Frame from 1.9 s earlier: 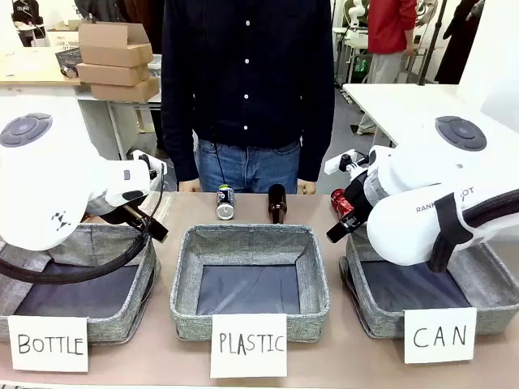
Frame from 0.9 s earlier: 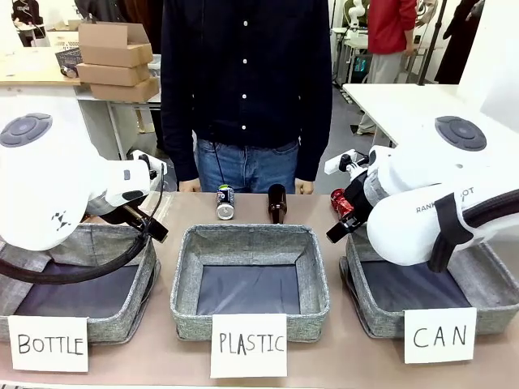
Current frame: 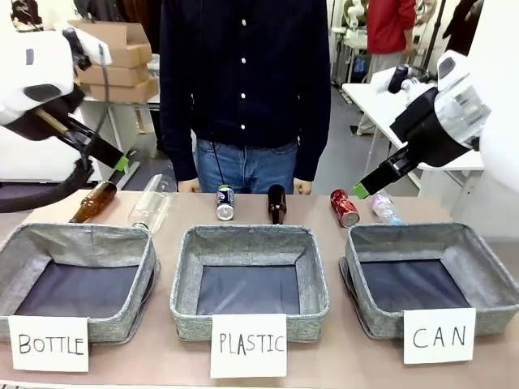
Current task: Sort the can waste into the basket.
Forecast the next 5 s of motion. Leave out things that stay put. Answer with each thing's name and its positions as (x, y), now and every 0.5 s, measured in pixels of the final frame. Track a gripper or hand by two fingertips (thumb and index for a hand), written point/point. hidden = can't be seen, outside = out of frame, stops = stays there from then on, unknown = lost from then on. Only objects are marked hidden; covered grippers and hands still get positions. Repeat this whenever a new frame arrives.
large clear plastic bottle: (152, 203) (152, 203) (158, 190) (184, 125) (211, 60) (236, 31) (257, 56) (249, 239) (247, 283) stops
hand on the left: (198, 194)/(191, 200) (198, 191)/(192, 198) (202, 177)/(194, 183) (216, 115)/(205, 115) (231, 53)/(215, 47) (246, 34)/(223, 15) (261, 79)/(228, 35) (260, 232)/(240, 234) (221, 186)/(215, 200) (185, 187)/(180, 195) (183, 193)/(177, 199)
hand on the right: (295, 192)/(302, 196) (296, 192)/(302, 196) (296, 192)/(302, 196) (296, 191)/(302, 196) (296, 191)/(302, 195) (297, 190)/(303, 195) (299, 190)/(305, 195) (303, 188)/(304, 193) (298, 190)/(303, 195) (282, 188)/(290, 195) (279, 186)/(286, 194)
robot's left gripper: (122, 165)/(86, 140) (115, 151)/(104, 152) (64, 120)/(76, 151) (79, 135)/(85, 158) stops
robot's right gripper: (389, 171)/(359, 190) (431, 158)/(420, 138) (454, 159)/(459, 121) (454, 160)/(455, 125) (454, 164)/(453, 130) (400, 180)/(368, 172) (398, 203)/(365, 201) (385, 201)/(353, 200) (362, 202)/(332, 203) (352, 207)/(329, 208) (346, 207)/(332, 208)

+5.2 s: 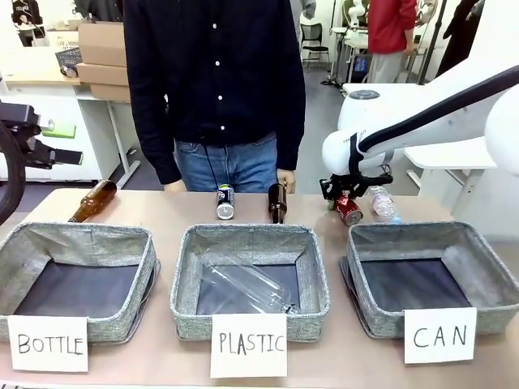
dark brown glass bottle: (277, 203) (277, 203) (277, 203) hidden hidden hidden hidden hidden (107, 245) (78, 289) (68, 290)
dented red can: (346, 207) (362, 204) (400, 195) (403, 229) (407, 262) (409, 282) stops
hand on the left: (185, 193)/(178, 199) (187, 193)/(180, 200) (198, 194)/(191, 200) (206, 178)/(200, 186) (215, 162)/(209, 173) (220, 152)/(214, 165) outside outside (124, 240)/(94, 263) (143, 208)/(127, 225) (175, 167)/(169, 179)
hand on the right: (279, 185)/(286, 194) (276, 192)/(287, 199) (265, 205)/(287, 211) outside outside outside outside (293, 190)/(298, 194) (292, 184)/(294, 190) (290, 187)/(294, 192) (288, 191)/(294, 195)
robot's left gripper: (75, 134)/(81, 158) (75, 134)/(81, 158) (74, 134)/(81, 157) (74, 134)/(81, 157) (74, 134)/(81, 157) (74, 134)/(81, 157) (74, 134)/(81, 157) (74, 134)/(81, 157) (74, 134)/(81, 157) (74, 134)/(81, 157) (90, 139)/(92, 160)
robot's right gripper: (339, 208)/(338, 208) (348, 205)/(333, 206) (393, 197)/(376, 199) (436, 241)/(422, 247) (429, 238)/(413, 243) (429, 230)/(398, 230) (405, 203)/(384, 177) (405, 166)/(412, 123) (399, 175)/(400, 134) stops

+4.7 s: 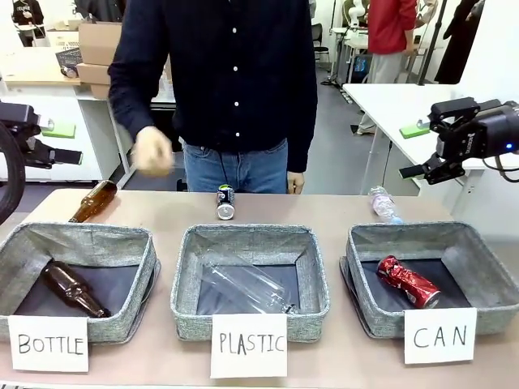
black and green can: (225, 202) (225, 202) (225, 202) (225, 202) (225, 202) (225, 202) (225, 202) (225, 202) (221, 187) (217, 172) (181, 197)
dark brown glass bottle: (73, 288) (64, 291) (56, 295) (50, 297) stops
small plastic bottle with blue cap: (385, 206) (385, 206) (385, 206) (385, 206) (368, 199) (316, 115) hidden (281, 6) (285, 112) (290, 218) (292, 281)
hand on the left: (171, 160)/(165, 173) (178, 172)/(172, 183) (185, 185)/(179, 193) (194, 192)/(187, 199) (200, 193)/(193, 199) (200, 193)/(193, 199) (199, 192)/(192, 199) (199, 190)/(192, 199) (197, 191)/(190, 199) stops
hand on the right: (289, 190)/(295, 194) (287, 191)/(293, 195) (285, 191)/(291, 195) (308, 182)/(320, 182) (338, 179)/(362, 174) (303, 119)/(326, 115) outside (273, 8)/(289, 0) (286, 71)/(298, 74) (298, 133)/(307, 147) (293, 175)/(297, 185)
robot's left gripper: (74, 134)/(81, 157) (145, 145)/(130, 158) (222, 175)/(193, 174) (225, 173)/(195, 173) (239, 195)/(210, 198) (247, 203)/(219, 206) (233, 209)/(226, 209) (231, 209)/(226, 209) (227, 204)/(216, 205) (206, 167)/(193, 169) (196, 209)/(187, 207)

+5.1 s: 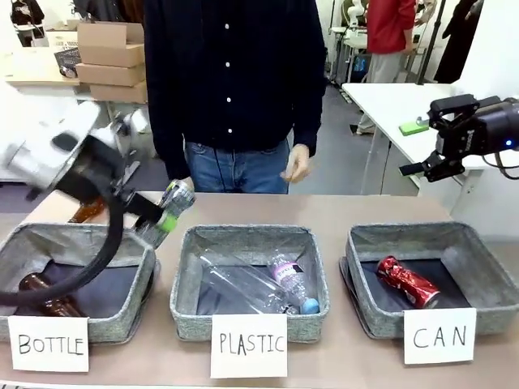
amber glass bottle: (95, 201) (95, 201) (95, 201) (95, 201) (95, 201) (110, 184) (183, 97) (256, 10) hidden hidden hidden
black and green can: (165, 214) (227, 212) (338, 211) (449, 205) (417, 228) (418, 233) (409, 261) (400, 290) stops
hand on the left: (192, 190)/(187, 199) (186, 191)/(180, 199) (182, 191)/(176, 198) outside outside (126, 178)/(91, 181) (191, 96)/(174, 91) (255, 14)/(256, 2) outside outside outside
hand on the right: (286, 177)/(289, 182) (278, 185)/(283, 191) (277, 189)/(282, 194) outside outside outside outside (293, 192)/(300, 194) stops
robot's left gripper: (176, 226)/(169, 223) (202, 213)/(195, 211) (380, 230)/(370, 221) (461, 229)/(448, 217) (427, 242)/(416, 232) (435, 245)/(418, 230) (435, 244)/(410, 222) (398, 240)/(370, 224) (260, 192)/(243, 209) (126, 120)/(141, 161) (141, 131)/(153, 170)
robot's right gripper: (401, 172)/(402, 131) (401, 172)/(402, 132) outside/(513, 129) outside/(513, 129) outside (517, 168)/(509, 133) (517, 167)/(510, 131) (516, 167)/(508, 132) (396, 149)/(388, 112) (340, 133)/(336, 89) (337, 136)/(333, 91)

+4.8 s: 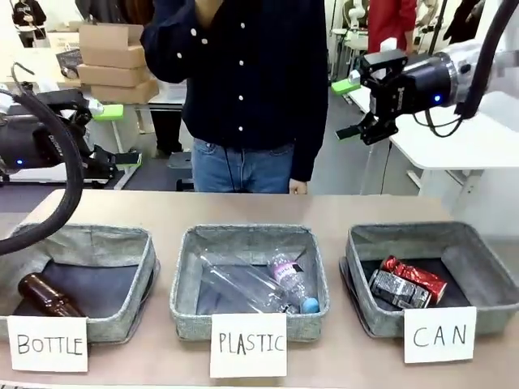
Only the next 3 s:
hand on the left: outside outside (102, 259)/(87, 280) (106, 250)/(91, 268) (155, 210)/(145, 220) (184, 190)/(177, 196) (181, 193)/(174, 200)
hand on the right: (291, 193)/(298, 197) (292, 192)/(299, 196) (293, 191)/(300, 195) (292, 191)/(298, 195) (286, 191)/(293, 196) (282, 191)/(289, 196) (279, 190)/(285, 194)
robot's left gripper: (125, 116)/(141, 157) (139, 131)/(151, 169) stops

